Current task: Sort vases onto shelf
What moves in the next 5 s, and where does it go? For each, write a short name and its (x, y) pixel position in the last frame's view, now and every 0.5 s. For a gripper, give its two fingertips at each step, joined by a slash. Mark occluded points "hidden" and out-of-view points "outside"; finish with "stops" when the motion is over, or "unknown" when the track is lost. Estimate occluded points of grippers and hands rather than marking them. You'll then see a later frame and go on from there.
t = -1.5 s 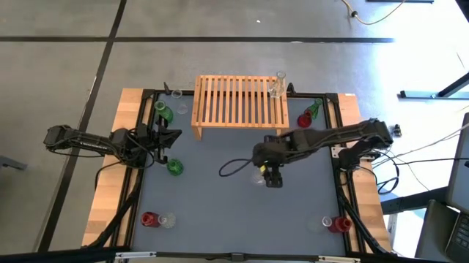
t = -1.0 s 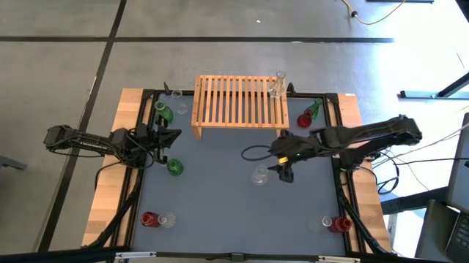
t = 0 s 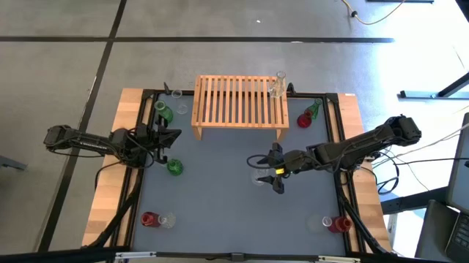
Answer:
wide-mouthed clear glass vase: (260, 175) (260, 175) (260, 175) (267, 164) (275, 149) (281, 135) (281, 121) (280, 108) (278, 100) stops
robot's right gripper: (256, 178)/(257, 164) (256, 179)/(257, 165) (255, 181)/(256, 167) (256, 177)/(257, 168) (266, 164)/(267, 154) (280, 129)/(284, 119) (284, 107)/(288, 98) (278, 97)/(282, 89) (273, 99)/(277, 91) stops

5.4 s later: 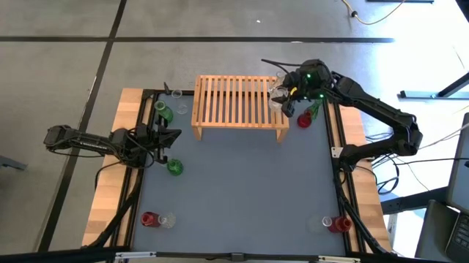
robot's right gripper: (273, 99)/(277, 90) (272, 100)/(277, 90) (272, 99)/(278, 86) (274, 90)/(281, 77) (282, 98)/(287, 85) (287, 124)/(291, 111) (280, 140)/(283, 127) (277, 127)/(282, 114) (276, 123)/(280, 111) stops

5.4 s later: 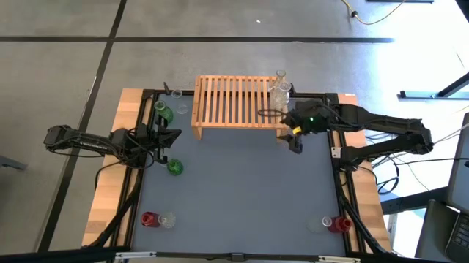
robot's right gripper: (278, 138)/(281, 124) (278, 157)/(280, 144) (282, 182)/(282, 168) (295, 205)/(298, 194) (291, 207)/(292, 196) (306, 213)/(315, 201) (329, 223)/(341, 213) (327, 226)/(337, 215) (321, 226)/(330, 214) (318, 227)/(326, 215) (318, 227)/(326, 216)

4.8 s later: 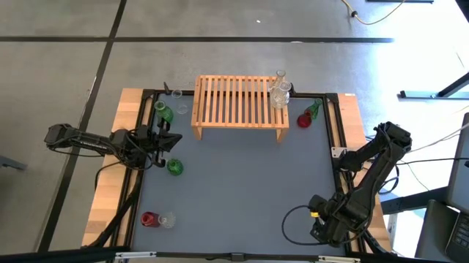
narrow-necked clear glass vase: (319, 223) (319, 223) (319, 223) (306, 206) (289, 186) (273, 165) stops
robot's right gripper: (318, 227)/(326, 215) (319, 228)/(327, 216) (321, 225)/(324, 218) (310, 217)/(312, 211) (288, 191)/(290, 185) (275, 166)/(277, 160) (273, 166)/(275, 161) (267, 170)/(269, 162) (269, 168)/(272, 157) (276, 161)/(279, 149) (273, 165)/(276, 154)

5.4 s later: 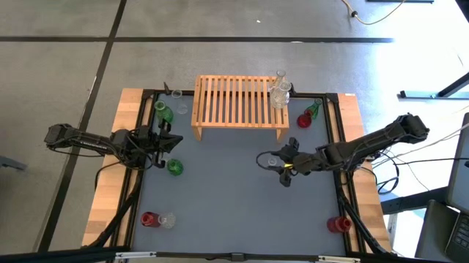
narrow-necked clear glass vase: (269, 165) (270, 166) (273, 164) (276, 161) (280, 141) (283, 118) (280, 112) stops
robot's right gripper: (268, 166)/(272, 155) (266, 168)/(270, 158) (268, 164)/(269, 161) (269, 159)/(270, 156) (278, 134)/(280, 129) (283, 110)/(285, 106) (280, 107)/(282, 104) (277, 108)/(280, 105) (278, 107)/(281, 104) (277, 109)/(282, 102) (277, 102)/(283, 95)

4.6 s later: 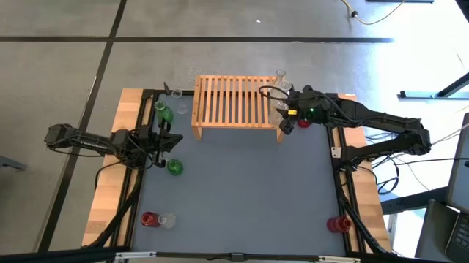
robot's left gripper: (182, 137)/(182, 137) (182, 137)/(182, 137) (183, 137)/(183, 137) (189, 141)/(189, 141) (194, 144)/(194, 144) (193, 141)/(193, 141) (195, 134)/(196, 135) (198, 136)/(199, 145) (182, 147)/(184, 155) (175, 160)/(177, 168) (175, 162)/(176, 170)
robot's right gripper: (277, 109)/(282, 102) (278, 100)/(284, 92) (284, 117)/(288, 109) (267, 152)/(268, 142) (259, 155)/(260, 146) (259, 155)/(260, 145) (258, 153)/(259, 143) (258, 147)/(260, 137) stops

